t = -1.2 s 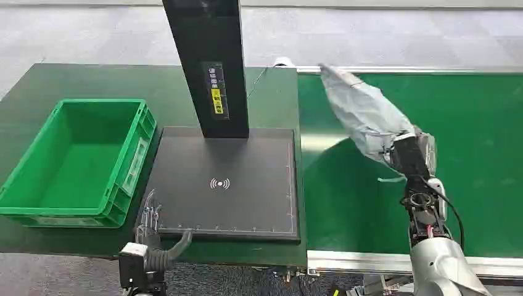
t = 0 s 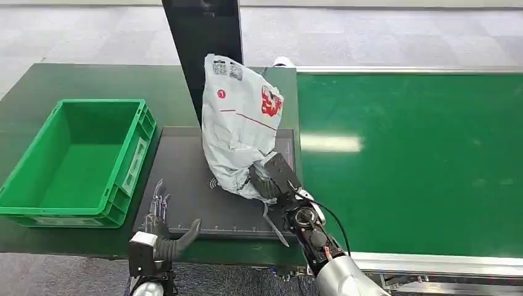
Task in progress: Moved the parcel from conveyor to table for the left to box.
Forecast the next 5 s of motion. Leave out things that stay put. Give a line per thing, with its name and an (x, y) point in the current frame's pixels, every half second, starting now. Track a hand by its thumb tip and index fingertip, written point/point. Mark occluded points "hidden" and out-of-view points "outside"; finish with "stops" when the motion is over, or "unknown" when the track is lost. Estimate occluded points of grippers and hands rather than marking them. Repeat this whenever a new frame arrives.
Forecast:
white plastic parcel with red print: (240, 131) (244, 140) (247, 149) (248, 157) (250, 161) (258, 170) (258, 175) (180, 142) (101, 108) (23, 75) (26, 92)
left robot hand: (198, 221)/(161, 181) (129, 215)/(72, 202) (95, 203)/(20, 200) (193, 183)/(141, 144) (270, 195)/(270, 150) (273, 216)/(286, 177) (269, 213)/(275, 195) (190, 171)/(189, 155) (110, 129)/(103, 115) (31, 87)/(16, 75) (36, 88)/(15, 77)
right robot hand: (250, 171)/(261, 156) (276, 189)/(281, 163) (300, 204)/(301, 170) (309, 205)/(314, 176) (312, 202)/(315, 176) (320, 197)/(323, 173) (319, 192)/(318, 170) (324, 198)/(323, 177) (329, 205)/(328, 184) (334, 211)/(333, 191) (336, 214)/(335, 195)

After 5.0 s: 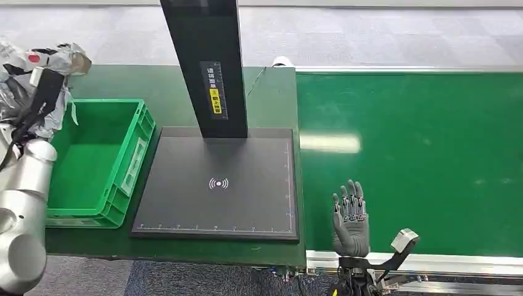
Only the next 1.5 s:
white plastic parcel with red print: (26, 92) (59, 136) (62, 138) (57, 139)
left robot hand: (36, 88)/(15, 77) (78, 135)/(59, 120) (85, 137)/(65, 122) (61, 127)/(20, 103)

